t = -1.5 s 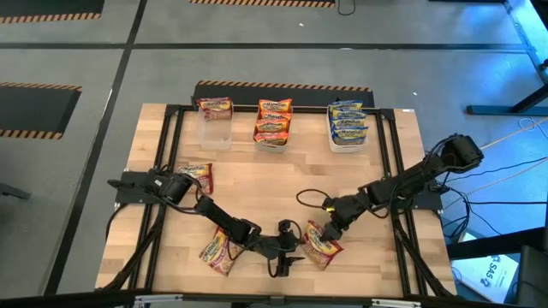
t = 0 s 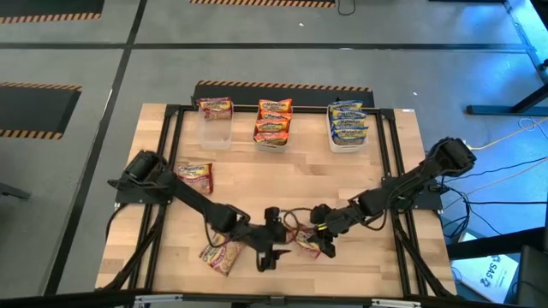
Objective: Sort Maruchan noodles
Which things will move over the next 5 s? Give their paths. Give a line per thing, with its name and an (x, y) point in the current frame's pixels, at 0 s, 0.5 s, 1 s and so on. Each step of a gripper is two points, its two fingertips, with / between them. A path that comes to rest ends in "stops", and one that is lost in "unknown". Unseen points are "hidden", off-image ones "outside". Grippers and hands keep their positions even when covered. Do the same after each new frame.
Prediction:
dark red ramen packet: (307, 240) (306, 241) (305, 242) (304, 242) (304, 243) (304, 244) (304, 246) (303, 248) (303, 250) (302, 252) (300, 254)
robot's left gripper: (291, 233)/(291, 250) (302, 235)/(299, 255) (299, 238)/(297, 258) (300, 226)/(301, 246) (302, 235)/(301, 251) (299, 238)/(297, 249) (299, 241)/(298, 247) (297, 237)/(295, 251) (298, 244)/(297, 252) (298, 246)/(297, 251) (296, 249)/(295, 254)
robot's right gripper: (308, 241)/(308, 239) (302, 249)/(302, 247) (301, 249)/(301, 246) (302, 249)/(302, 247) (302, 247)/(302, 245) (302, 249)/(302, 245) (306, 257)/(305, 245) (304, 255)/(304, 243) (308, 262)/(306, 250) (330, 271)/(327, 256) (337, 257)/(339, 244)

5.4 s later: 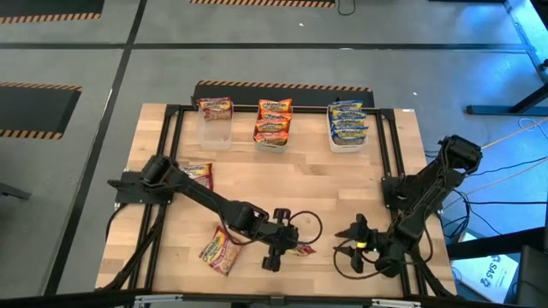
dark red ramen packet: (298, 249) (274, 196) (234, 132) (217, 113) (222, 113) (223, 115) stops
robot's left gripper: (292, 244)/(291, 248) (270, 194)/(269, 199) (233, 126)/(234, 130) (216, 116)/(216, 120) (225, 118)/(226, 121) (220, 115)/(222, 119) (213, 103)/(217, 111) (224, 108)/(228, 116) (245, 164)/(245, 173) (231, 220)/(231, 230) (210, 254)/(211, 263)
robot's right gripper: (334, 248)/(335, 237) (325, 230)/(330, 220) (322, 222)/(327, 213) (321, 220)/(326, 211) (319, 222)/(324, 213) (318, 223)/(323, 214) (318, 223)/(323, 214) (319, 226)/(324, 218) (312, 232)/(316, 222) (295, 259)/(297, 248) (282, 276)/(284, 264)

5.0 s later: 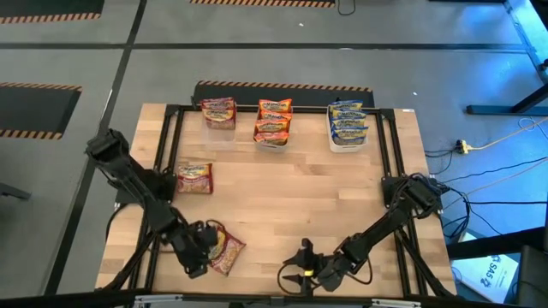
dark red ramen packet: (222, 251) (226, 248) (254, 240) (254, 241) (255, 241) (262, 242) (270, 242) (269, 244) stops
robot's left gripper: (210, 254)/(211, 263) (214, 250)/(215, 260) (243, 233)/(242, 243) (250, 240)/(249, 251) (229, 245)/(231, 254) (255, 224)/(257, 233) (255, 234)/(256, 243) (259, 249)/(260, 259) stops
robot's right gripper: (282, 276)/(284, 264) (279, 269)/(281, 257) (271, 246)/(274, 235) (269, 244)/(272, 233) (273, 254)/(275, 243) (271, 269)/(272, 257) (286, 269)/(287, 256) (284, 235)/(288, 225) (276, 238)/(280, 229) (272, 242)/(280, 232) (266, 247)/(270, 239)

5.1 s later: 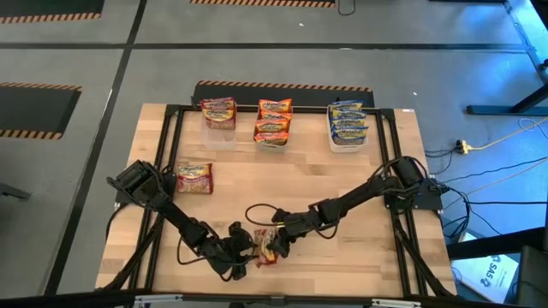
dark red ramen packet: (267, 246) (269, 251) (268, 249) (266, 247) (266, 245) (269, 245) (276, 242) (285, 236) stops
robot's left gripper: (257, 247)/(259, 256) (250, 242)/(250, 252) (264, 231)/(263, 248) (265, 237)/(262, 252) (262, 240)/(260, 251) (264, 241)/(262, 249) (272, 241)/(271, 250) (281, 233)/(281, 242) (282, 230)/(282, 240) stops
robot's right gripper: (266, 247)/(270, 240) (270, 253)/(271, 247) (270, 252)/(269, 246) (268, 253)/(267, 246) (265, 251)/(264, 244) (280, 256)/(278, 242) (313, 255)/(314, 241) (311, 244)/(315, 232) (295, 245)/(297, 232) (286, 246)/(287, 232) (285, 239)/(286, 231)

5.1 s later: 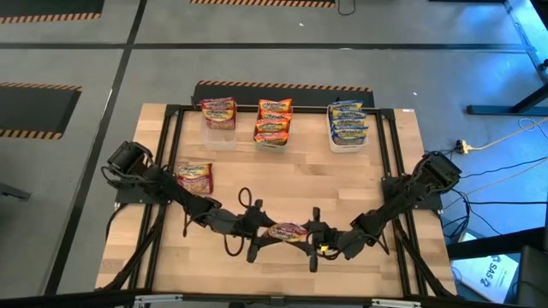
dark red ramen packet: (287, 232) (287, 232) (283, 221) (281, 214) (281, 214) (276, 207) (264, 188) (227, 132) (221, 119) (221, 122) (220, 126)
robot's left gripper: (284, 228)/(283, 239) (269, 220)/(267, 235) (277, 203)/(275, 217) (280, 208)/(277, 221) (279, 210)/(278, 217) (278, 208)/(278, 210) (262, 187)/(262, 190) (222, 123)/(222, 126) (219, 117)/(220, 119) (222, 127)/(222, 130) (219, 118)/(221, 125)
robot's right gripper: (285, 239)/(286, 231) (286, 239)/(287, 231) (282, 225)/(284, 218) (281, 222)/(282, 215) (280, 222)/(282, 213) (285, 225)/(288, 211) (300, 227)/(304, 213) (300, 222)/(305, 210) stops

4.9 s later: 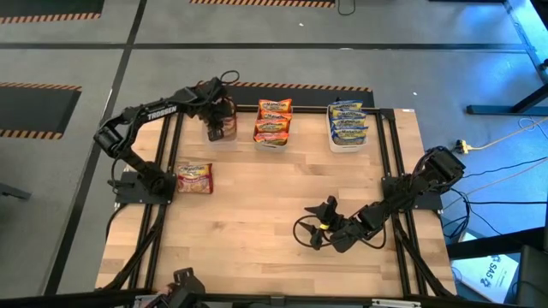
dark red ramen packet: (194, 178) (194, 178) (194, 178) (194, 178) (194, 178) (201, 183) (212, 192) (227, 206) (246, 230) (253, 240) (254, 240)
robot's left gripper: (221, 121)/(222, 127) (217, 107)/(220, 115) (256, 117)/(256, 124) (277, 135)/(272, 144) (242, 160)/(244, 168) (195, 164)/(201, 171) (194, 174)/(198, 181) (226, 199)/(228, 207) (255, 231)/(254, 240) (245, 247)/(243, 257) (244, 244)/(243, 253)
robot's right gripper: (299, 222)/(305, 210) (298, 224)/(304, 211) (298, 228)/(303, 216) (298, 229)/(303, 217) (298, 229)/(303, 216) (298, 227)/(303, 215) (298, 226)/(303, 213) (297, 228)/(302, 215) (295, 234)/(299, 221) (290, 234)/(293, 223) (266, 234)/(270, 224)

